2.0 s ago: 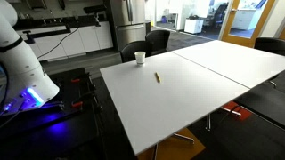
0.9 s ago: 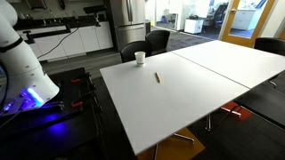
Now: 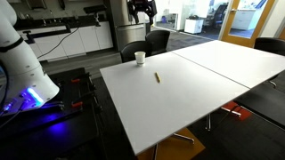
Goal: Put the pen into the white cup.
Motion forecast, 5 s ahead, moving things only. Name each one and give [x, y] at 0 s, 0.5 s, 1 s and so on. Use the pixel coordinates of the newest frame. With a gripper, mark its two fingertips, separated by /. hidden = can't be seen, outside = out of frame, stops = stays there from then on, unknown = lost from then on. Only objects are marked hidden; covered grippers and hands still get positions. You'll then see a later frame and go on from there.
gripper: [152, 24]/[138, 23] [151, 40]/[136, 39] [150, 44]/[136, 43] [153, 50]/[139, 49] [156, 61]/[143, 60] [161, 67]/[148, 68] [162, 70]/[150, 71] [162, 73]/[150, 75] [162, 75]/[150, 77] [161, 76]/[151, 78] [158, 77]/[155, 77]

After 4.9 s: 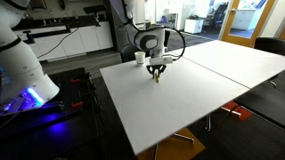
yellow pen: [157, 77] [157, 77] [158, 73] [158, 70] [155, 64] [155, 59] [155, 54] [150, 51] [144, 48] [141, 48] [140, 48]
gripper: [159, 77]/[154, 78] [158, 77]/[156, 77] [158, 72]/[156, 72] [158, 69]/[157, 69] [155, 63]/[154, 63] [155, 58]/[154, 58] [155, 53]/[154, 53] [153, 49]/[151, 49] [145, 46]/[144, 46] [139, 44]/[138, 44] [136, 45]/[135, 45]

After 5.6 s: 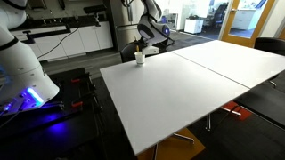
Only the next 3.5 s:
yellow pen: [138, 48] [139, 49] [139, 51] [139, 54] [139, 56] stops
gripper: [137, 45]/[136, 45] [139, 47]/[138, 48] [139, 49]/[138, 49] [139, 51]/[137, 51] [141, 50]/[135, 51] [144, 47]/[135, 48] [151, 40]/[141, 42] [162, 39]/[150, 40]

